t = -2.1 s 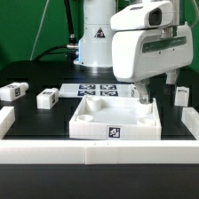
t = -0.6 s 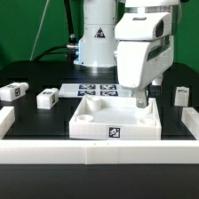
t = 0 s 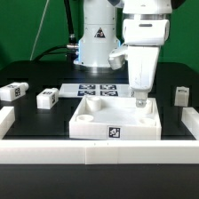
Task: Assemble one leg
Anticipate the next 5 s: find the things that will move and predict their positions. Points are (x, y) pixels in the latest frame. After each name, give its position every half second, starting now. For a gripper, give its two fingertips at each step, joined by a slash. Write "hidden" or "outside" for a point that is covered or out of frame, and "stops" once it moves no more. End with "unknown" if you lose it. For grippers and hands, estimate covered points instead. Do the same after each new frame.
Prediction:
white square tabletop: (117, 117) (117, 117) (117, 117) (117, 117) (117, 117) (115, 118) (113, 118) (118, 121) (126, 123) (141, 125) (146, 126)
gripper: (142, 107)/(143, 96) (141, 106)/(142, 95) (136, 106)/(137, 95) (124, 112)/(127, 100) (121, 113)/(124, 102) (123, 108)/(123, 107) (123, 108)/(123, 107) (124, 110)/(124, 109) (126, 110)/(126, 109) (139, 114)/(138, 113) (148, 116)/(148, 115)

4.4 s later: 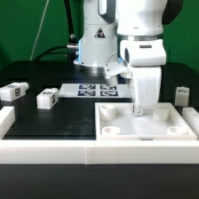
white square tabletop: (140, 125) (145, 126) (150, 127) (152, 128) stops
gripper: (136, 113)/(135, 112) (148, 116)/(148, 115) (148, 117)/(147, 114) (150, 122)/(144, 110) (152, 117)/(147, 105) (156, 97)/(156, 88) (150, 96)/(165, 89) (156, 94)/(183, 90) (162, 91)/(192, 91) (166, 91)/(196, 91) (162, 87)/(191, 88)

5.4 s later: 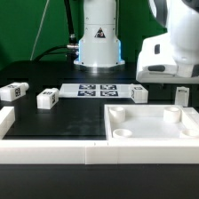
white table leg with markers: (182, 96) (182, 96) (182, 96) (182, 96) (181, 96) (180, 93) (183, 76) (185, 70) (187, 69) (184, 71) (183, 70)
gripper: (166, 88)/(195, 88) (167, 91)/(195, 92) (168, 93)/(196, 95) (168, 95)/(194, 96) (175, 95)/(187, 96) (174, 90)/(186, 91) (176, 74)/(189, 75) (175, 75)/(187, 74) (180, 71)/(193, 70) (174, 72)/(188, 71) (176, 71)/(190, 69)

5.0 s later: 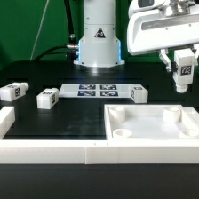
white table leg with markers: (183, 70) (174, 76) (171, 76) (181, 90) (190, 100) (193, 105) (193, 108) (193, 111) stops
gripper: (176, 71)/(190, 69) (167, 76)/(181, 75) (162, 76)/(176, 76) (172, 89)/(187, 88) (181, 101)/(197, 100) (184, 105)/outside (185, 110)/outside (184, 112)/outside (179, 113)/outside (173, 114)/outside (171, 105)/outside

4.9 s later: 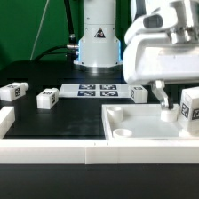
white table leg with markers: (193, 112) (193, 112) (193, 112) (194, 112) (194, 112) (194, 112) (193, 112) (191, 111) stops
gripper: (173, 113)/outside (171, 98)/outside (170, 104)/outside (175, 106)/outside (185, 104)/outside (184, 102)/outside (186, 100)/outside (189, 99)/outside (179, 98)/outside (173, 102)/outside (172, 106)/outside

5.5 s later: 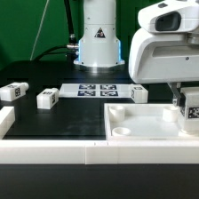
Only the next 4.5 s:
gripper: (182, 106)/outside (185, 105)/outside (185, 104)/outside (187, 103)/(197, 111) (184, 101)/outside (183, 101)/outside (178, 106)/outside (175, 109)/outside (186, 109)/outside (184, 108)/outside

